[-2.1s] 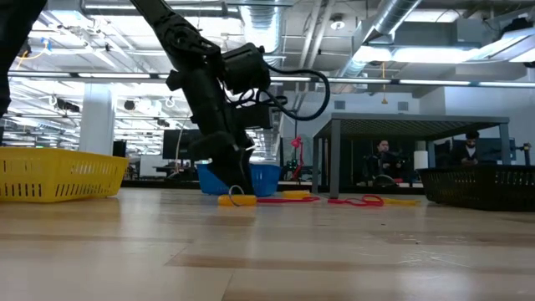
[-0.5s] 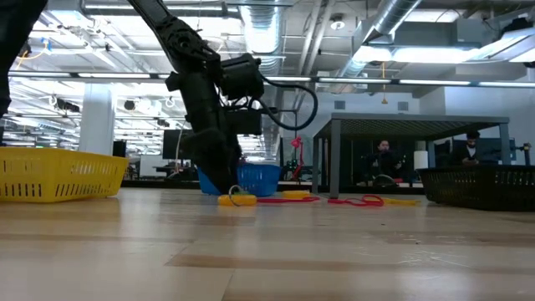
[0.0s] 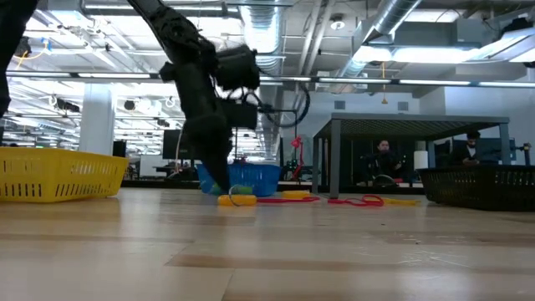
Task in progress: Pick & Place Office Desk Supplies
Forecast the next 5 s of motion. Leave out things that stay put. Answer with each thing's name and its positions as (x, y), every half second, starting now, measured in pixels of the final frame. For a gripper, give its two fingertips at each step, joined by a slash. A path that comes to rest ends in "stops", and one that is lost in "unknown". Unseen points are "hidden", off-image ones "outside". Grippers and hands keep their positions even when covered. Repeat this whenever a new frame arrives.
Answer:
green coil keychain: (232, 189) (248, 114) (238, 129) (230, 151) hidden hidden hidden hidden hidden hidden hidden
robot's left gripper: (228, 190)/(227, 189) (245, 117)/(246, 117) (235, 137)/(235, 137) (231, 153)/(231, 153) (234, 151)/(234, 151) (232, 151)/(243, 146) (274, 70)/(275, 52) (248, 104)/(238, 89) (234, 178)/(224, 171) (240, 182)/(234, 179) (242, 194)/(236, 192)

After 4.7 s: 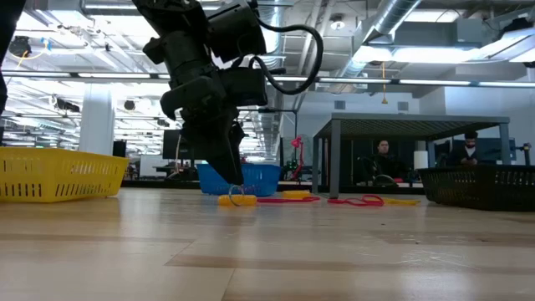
yellow coil keychain: (237, 200) (239, 200) (242, 193) (250, 159) (253, 140) (245, 141) (242, 146) (242, 152) (242, 159) hidden hidden
robot's left gripper: (241, 183)/(235, 180) (241, 201)/(235, 201) (240, 202)/(239, 202) (244, 177)/(244, 177) (253, 100)/(253, 100) (241, 111)/(241, 111) (244, 151)/(244, 151) (243, 153)/(244, 153) (244, 153)/(245, 152) (241, 148)/(253, 139) outside

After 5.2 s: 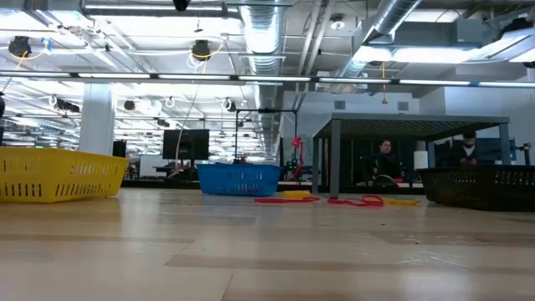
red rubber band: (358, 201) (358, 201) (358, 201) (358, 201) (359, 201) (359, 201) (370, 162) (305, 65) hidden hidden hidden
robot's right gripper: outside (349, 67)/(353, 72) (352, 127)/(354, 128) (363, 180)/(367, 181) (364, 201)/(370, 202) (369, 205)/(370, 205) (363, 156)/(363, 156) outside outside outside outside

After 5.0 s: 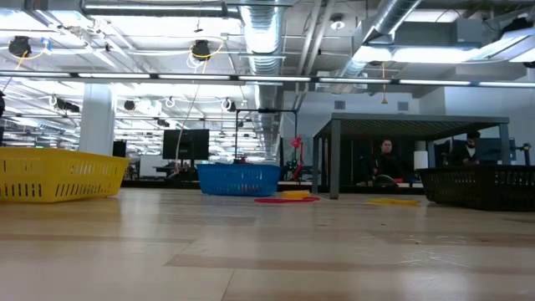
red rubber band: hidden hidden hidden hidden hidden hidden hidden hidden (136, 35) (116, 52) (81, 81)
robot's left gripper: outside outside outside outside outside outside outside outside outside (103, 53)/(103, 53) (90, 69)/(90, 69)

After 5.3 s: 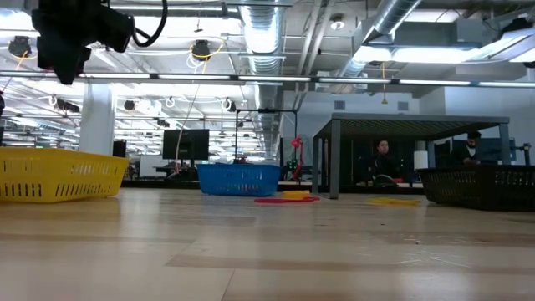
yellow rubber band: (394, 201) (394, 201) (394, 201) (394, 201) (394, 201) (394, 201) (394, 201) (394, 201) (388, 196) (344, 159) (294, 62)
robot's left gripper: (69, 83)/(69, 83) (73, 98)/(73, 97) (71, 106)/(76, 95) outside outside stops
robot's right gripper: outside outside outside (335, 45)/(339, 53) (369, 146)/(373, 149) (387, 181)/(392, 181) (391, 207)/(393, 206) (391, 205)/(391, 205) (383, 191)/(383, 191) (344, 138)/(344, 138) outside

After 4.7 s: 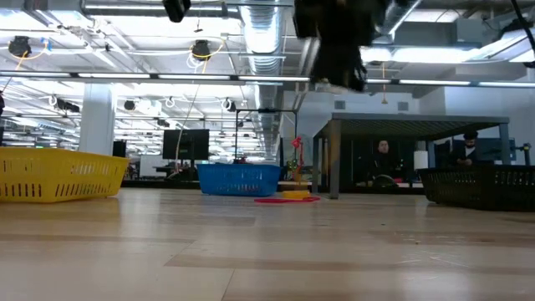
yellow rubber band: (317, 136) (278, 12) (249, 21) (235, 11) hidden hidden (134, 35) (89, 88) (70, 115) (65, 125) hidden
robot's left gripper: outside outside outside outside outside outside outside (109, 56)/(109, 56) (80, 93)/(80, 93) (78, 108)/(78, 108) (77, 109)/(79, 106)
robot's right gripper: (314, 82)/(314, 82) outside outside outside outside outside outside outside outside stops

